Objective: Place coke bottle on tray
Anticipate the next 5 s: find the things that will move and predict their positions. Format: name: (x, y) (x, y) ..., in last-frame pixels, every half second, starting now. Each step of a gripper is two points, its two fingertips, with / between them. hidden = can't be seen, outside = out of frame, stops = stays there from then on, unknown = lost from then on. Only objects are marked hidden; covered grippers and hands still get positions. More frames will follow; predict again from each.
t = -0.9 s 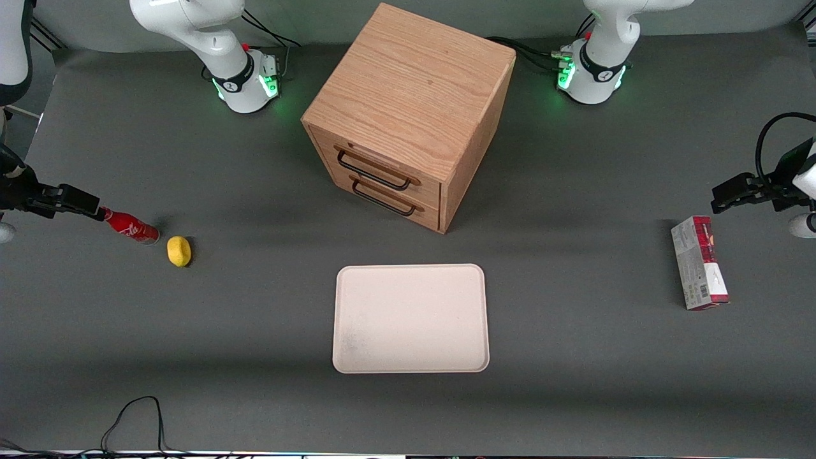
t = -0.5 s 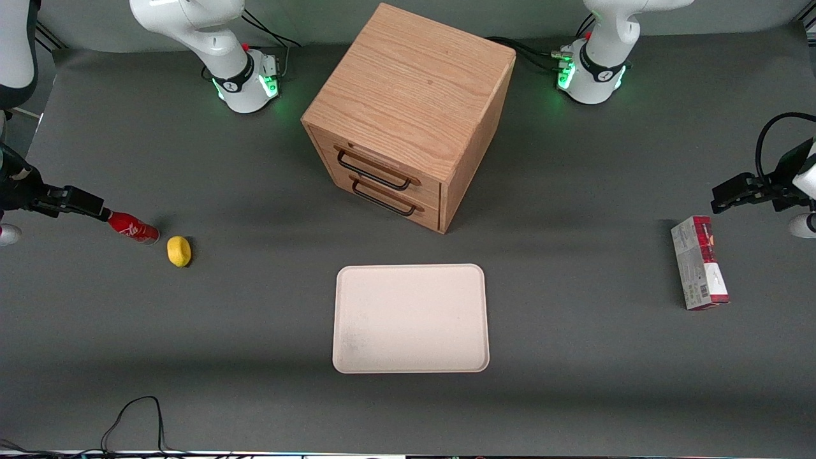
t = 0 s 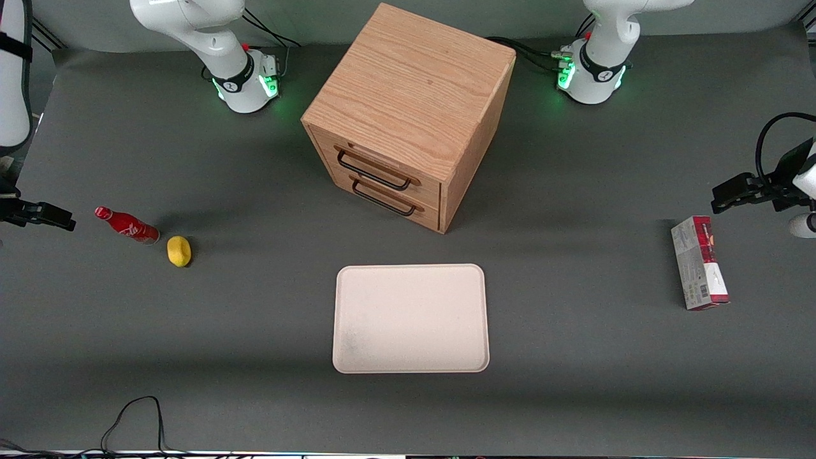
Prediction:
red coke bottle: (130, 227) (130, 227) (130, 227) (129, 227) (139, 237) (171, 239) (203, 242) (238, 247) (303, 303) (335, 332) (346, 340)
gripper: (29, 223)/(73, 227) (78, 222)/(114, 225) (82, 211)/(115, 213) (98, 215)/(110, 216) (107, 226)/(118, 226) (50, 221)/(64, 221) (87, 213)/(104, 214) (209, 228)/(226, 229) (287, 289)/(302, 290) (321, 325)/(334, 326) (321, 330)/(338, 331)

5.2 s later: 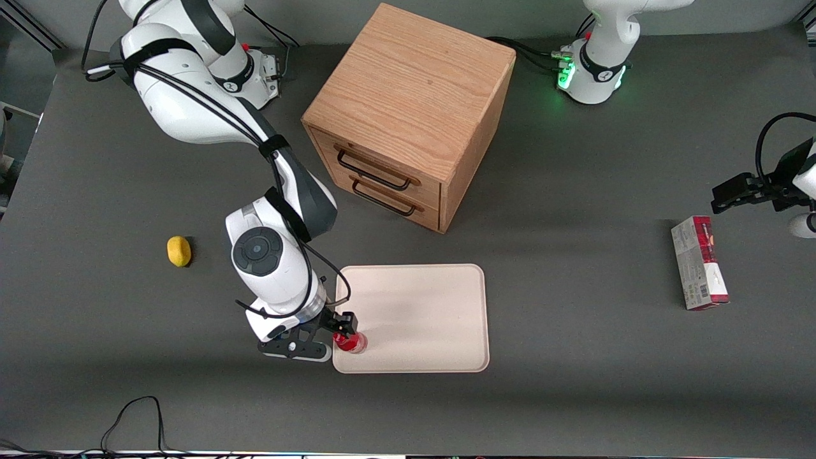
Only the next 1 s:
gripper: (317, 332)/(347, 335) (302, 332)/(343, 336) (201, 280)/(247, 283)

